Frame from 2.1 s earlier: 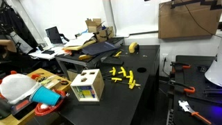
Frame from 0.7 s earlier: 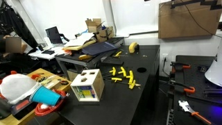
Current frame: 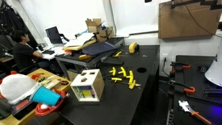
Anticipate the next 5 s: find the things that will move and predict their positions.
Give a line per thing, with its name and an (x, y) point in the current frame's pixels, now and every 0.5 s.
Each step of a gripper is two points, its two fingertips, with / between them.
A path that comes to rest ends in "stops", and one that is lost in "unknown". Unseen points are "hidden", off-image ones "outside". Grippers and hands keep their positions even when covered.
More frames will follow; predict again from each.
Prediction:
gripper: (146, 2)/outside (147, 11)/(133, 8) (135, 26)/(118, 27) (128, 34)/(110, 37) (123, 37)/(103, 40) (123, 39)/(102, 43) (122, 46)/(103, 49) (124, 53)/(108, 57) (125, 60)/(110, 63) (124, 67)/(110, 69) (124, 67)/(110, 70)

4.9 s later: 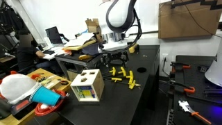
yellow T-handle hex key: (116, 81) (116, 81) (116, 81) (116, 81) (117, 81) (117, 81) (116, 78) (115, 75) (114, 72) (108, 70) (102, 68)
gripper: (124, 68)/(110, 70) (124, 68)/(110, 71) (125, 72)/(112, 74) (123, 74)/(111, 74) (122, 78)/(110, 78) (119, 80)/(113, 80) (116, 80)/(115, 80) (116, 79)/(115, 79) (114, 70)/(113, 70) (106, 62)/(105, 62) (99, 57)/(98, 57)

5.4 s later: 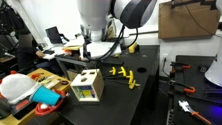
yellow T-handle hex key: (97, 67) (94, 67) (88, 59) (86, 60) (86, 59) (87, 59) (89, 61) (92, 65) (94, 68) (95, 68) (94, 66)
gripper: (94, 59)/(93, 60) (94, 65)/(92, 65) (89, 58)/(88, 58) (87, 62)/(85, 62) (87, 58)/(86, 58) (88, 57)/(87, 57) (90, 59)/(89, 59) (93, 64)/(92, 64) (96, 67)/(94, 68) (100, 66)/(91, 70) (100, 60)/(86, 65)

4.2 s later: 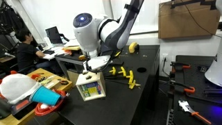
gripper: (98, 67)/(93, 69) (101, 65)/(89, 70) (100, 56)/(85, 61) (101, 46)/(88, 54) (98, 39)/(88, 48) (96, 39)/(86, 48) (96, 39)/(87, 49) (96, 41)/(88, 50) (98, 37)/(94, 46) (98, 36)/(96, 43) (96, 40)/(94, 45)

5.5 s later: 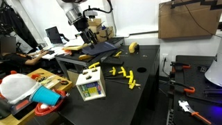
gripper: (96, 45)/(93, 48) (96, 49)/(93, 52) (96, 53)/(93, 55) (97, 55)/(94, 57) (98, 55)/(94, 57) (99, 57)/(96, 59) (99, 60)/(96, 61) (99, 62)/(96, 62) (98, 63)/(94, 63) (97, 64)/(94, 63) (97, 65)/(94, 65)

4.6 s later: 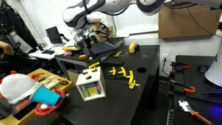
yellow T-handle hex key: (94, 66) (94, 68) (95, 69) stops
gripper: (97, 64)/(94, 63) (97, 66)/(94, 65) (96, 68)/(95, 67) (94, 65)/(94, 65) (89, 61)/(87, 62) (88, 53)/(83, 57) (97, 49)/(90, 55) (104, 46)/(97, 52) stops

